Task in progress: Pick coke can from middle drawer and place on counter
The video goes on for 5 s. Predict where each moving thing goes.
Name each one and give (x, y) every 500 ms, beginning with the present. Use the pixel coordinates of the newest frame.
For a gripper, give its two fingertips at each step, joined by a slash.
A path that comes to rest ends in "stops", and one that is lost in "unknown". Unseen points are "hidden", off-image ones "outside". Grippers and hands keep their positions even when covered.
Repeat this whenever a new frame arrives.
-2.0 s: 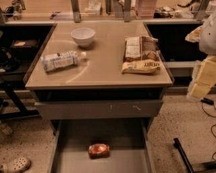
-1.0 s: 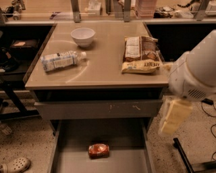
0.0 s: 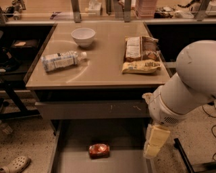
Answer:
robot gripper with yellow fingers: (148, 156)/(143, 96) (131, 162)/(128, 108) (117, 163)/(118, 116) (114, 164)/(116, 118) (104, 167)/(108, 123) (94, 168)/(101, 128) (94, 169)/(101, 129) (94, 169)/(100, 131) (94, 168)/(100, 133) (95, 168)/(100, 134) (96, 168)/(102, 136)

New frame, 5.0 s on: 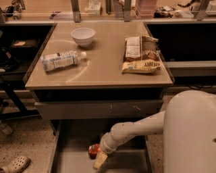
red coke can: (99, 151) (98, 151) (97, 152) (97, 152) (97, 151) (98, 150) (99, 148) (102, 144) (101, 141) (100, 136) (101, 132)
robot gripper with yellow fingers: (96, 168)/(102, 136) (95, 163)/(99, 140) (96, 158)/(98, 145) (95, 158)/(98, 145) (96, 157)/(98, 144) (96, 156)/(99, 142) (97, 154)/(100, 141) (100, 150)/(103, 136) (99, 147)/(102, 133) (98, 144)/(101, 129) (98, 140)/(102, 124)

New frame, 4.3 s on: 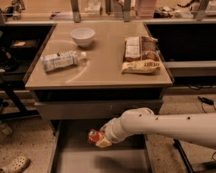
red coke can: (100, 138) (101, 134) (101, 129) (102, 124) (102, 121) (102, 111) (103, 99) (105, 83) (104, 66) (99, 58) (96, 54)
robot gripper with yellow fingers: (98, 145)/(101, 130) (98, 141)/(102, 126) (99, 137)/(102, 121) (99, 132)/(102, 115) (99, 129)/(103, 112) (99, 120)/(103, 102) (99, 108)/(105, 89) (101, 93)/(107, 72) (102, 75)/(107, 55) (97, 67)/(102, 48) (94, 63)/(99, 44)

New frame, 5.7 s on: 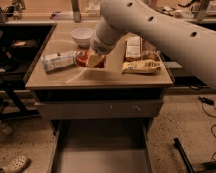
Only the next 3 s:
red coke can: (91, 59) (91, 61) (92, 63) (93, 64) (93, 63) (94, 61) (94, 61)
robot gripper with yellow fingers: (89, 67)/(93, 50) (90, 68)/(94, 52) (90, 70)/(95, 54) (91, 72)/(95, 54) (91, 76)/(96, 50) (92, 79)/(97, 46) (92, 80)/(97, 45)

